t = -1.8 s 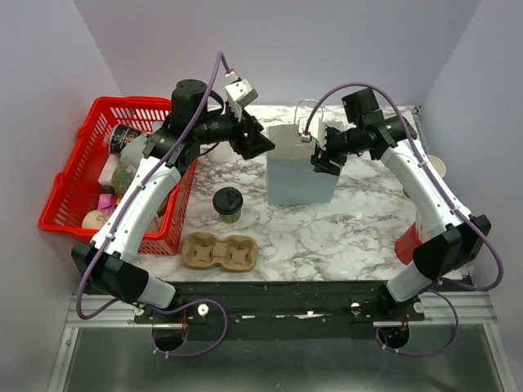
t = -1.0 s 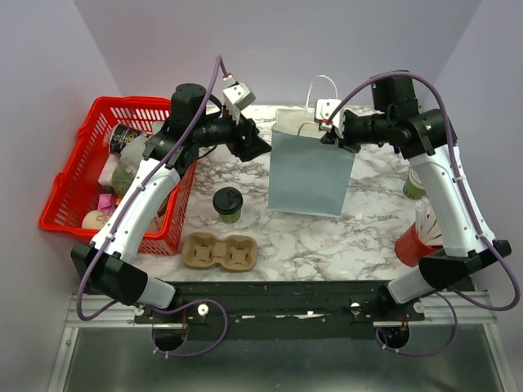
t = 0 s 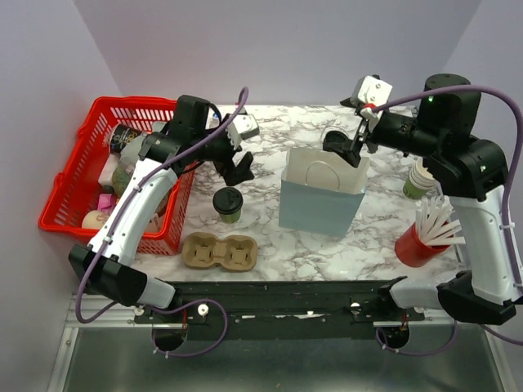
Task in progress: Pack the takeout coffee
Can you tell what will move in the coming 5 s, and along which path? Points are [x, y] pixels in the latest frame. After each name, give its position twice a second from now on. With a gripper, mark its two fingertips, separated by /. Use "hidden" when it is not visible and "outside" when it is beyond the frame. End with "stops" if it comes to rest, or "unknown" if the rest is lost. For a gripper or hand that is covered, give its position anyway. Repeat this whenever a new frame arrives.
green coffee cup with black lid: [228, 205] [228, 205] [228, 205] [228, 205] [228, 205] [228, 205] [228, 205] [235, 201] [242, 200] [246, 174] [250, 137]
robot's left gripper: [243, 151]/[254, 176] [226, 174]/[231, 200] [230, 177]/[233, 201] [228, 185]/[231, 208] [229, 186]/[232, 210] [228, 188]/[231, 211] [228, 190]/[229, 211] [233, 182]/[235, 204] [238, 184]/[241, 206] [238, 171]/[244, 193] [234, 130]/[245, 153]
robot's right gripper: [324, 142]/[340, 104] [327, 114]/[352, 95] [329, 114]/[353, 94] [328, 115]/[351, 94] [326, 116]/[349, 95] [325, 116]/[348, 96] [336, 115]/[358, 94] [338, 142]/[352, 120] [357, 130]/[375, 105] [348, 163]/[354, 142] [334, 161]/[334, 161]

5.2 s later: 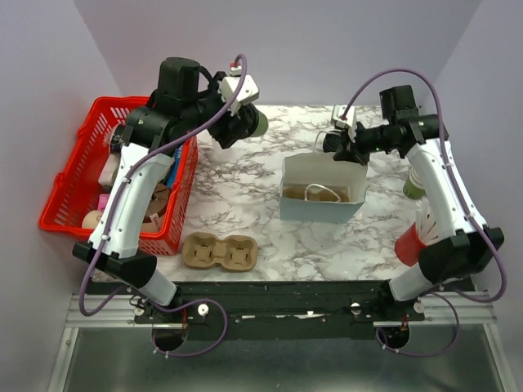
light blue paper bag: [323, 187] [318, 187] [313, 187] [308, 189] [304, 198] [301, 201] [299, 201] [294, 201] [288, 204] [285, 205] [283, 204]
green coffee cup with black lid: [251, 122] [269, 143] [287, 163] [302, 180] hidden hidden hidden hidden hidden hidden hidden
robot's left gripper: [233, 105]/[247, 131] [253, 140]/[262, 173] [273, 153]/[277, 184] [287, 167]/[289, 196] [292, 185]/[292, 213] [292, 184]/[288, 211] [291, 185]/[282, 210] [283, 185]/[276, 210] [273, 186]/[269, 211] [264, 190]/[262, 214] [265, 192]/[262, 217]
robot's right gripper: [333, 157]/[333, 157] [324, 171]/[324, 171] [320, 164]/[320, 164] [319, 165]/[319, 165] [320, 172]/[320, 172] [317, 174]/[317, 174] [310, 170]/[310, 170] [305, 172]/[305, 172] [304, 174]/[304, 174] [300, 178]/[300, 178] [297, 173]/[297, 173]

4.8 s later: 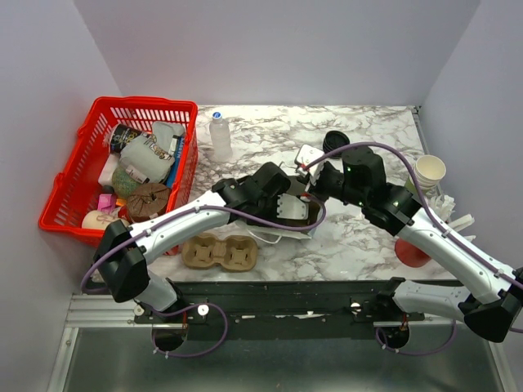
light blue paper bag: [283, 206] [284, 201] [288, 207] [291, 207] [291, 202] [293, 200] [296, 188] [298, 181] [298, 179] [295, 186] [293, 190]
robot's left gripper: [263, 190]/[262, 215] [267, 191]/[264, 217] [274, 191]/[271, 216] [273, 186]/[270, 211] [270, 187]/[270, 211] [274, 187]/[273, 210] [275, 181]/[278, 204] [275, 176]/[280, 198] [274, 174]/[281, 195] [271, 179]/[276, 201] [274, 183]/[277, 206]
robot's right gripper: [298, 177]/[298, 177] [296, 164]/[296, 164] [295, 176]/[295, 176] [294, 174]/[294, 174] [298, 173]/[298, 173] [306, 171]/[306, 171] [314, 162]/[328, 149] [311, 156]/[333, 134] [307, 155]/[328, 133] [312, 160]/[328, 135] [315, 172]/[324, 147]

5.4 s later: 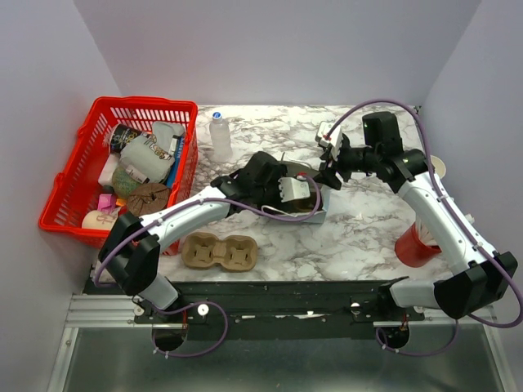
robot's left gripper: [274, 183]/[277, 206] [274, 182]/[278, 205] [274, 179]/[280, 206] [273, 180]/[281, 206] [273, 179]/[282, 204] [272, 176]/[282, 201] [274, 173]/[284, 199] [277, 165]/[289, 192] [275, 143]/[291, 170] [262, 125]/[283, 150] [249, 98]/[277, 121]
robot's right gripper: [314, 178]/[321, 158] [315, 177]/[319, 164] [314, 178]/[318, 164] [314, 174]/[316, 168] [315, 171]/[315, 170] [314, 172]/[315, 171] [314, 172]/[315, 172] [315, 171]/[315, 171] [316, 166]/[323, 154] [352, 151]/[365, 136] [421, 180]/[435, 174]

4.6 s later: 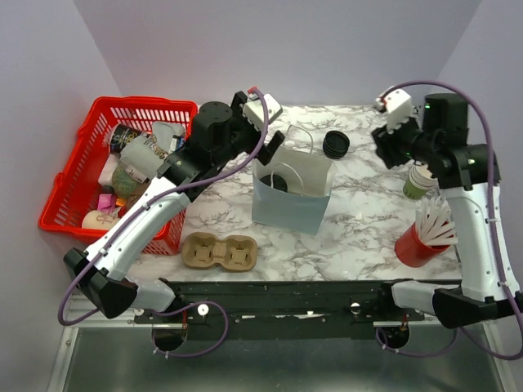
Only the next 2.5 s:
white wrapped straw: [422, 224] [422, 224] [422, 224] [424, 221] [423, 203] [381, 165]
robot's left gripper: [258, 114]/[282, 138] [245, 98]/[274, 122] [243, 104]/[271, 127] [242, 105]/[270, 128] [248, 106]/[275, 128] [245, 102]/[272, 126]
robot's right gripper: [377, 151]/[392, 139] [418, 189]/[431, 183] [412, 205]/[425, 199] [419, 215]/[420, 214] [454, 167]/[454, 167] [414, 145]/[414, 145]

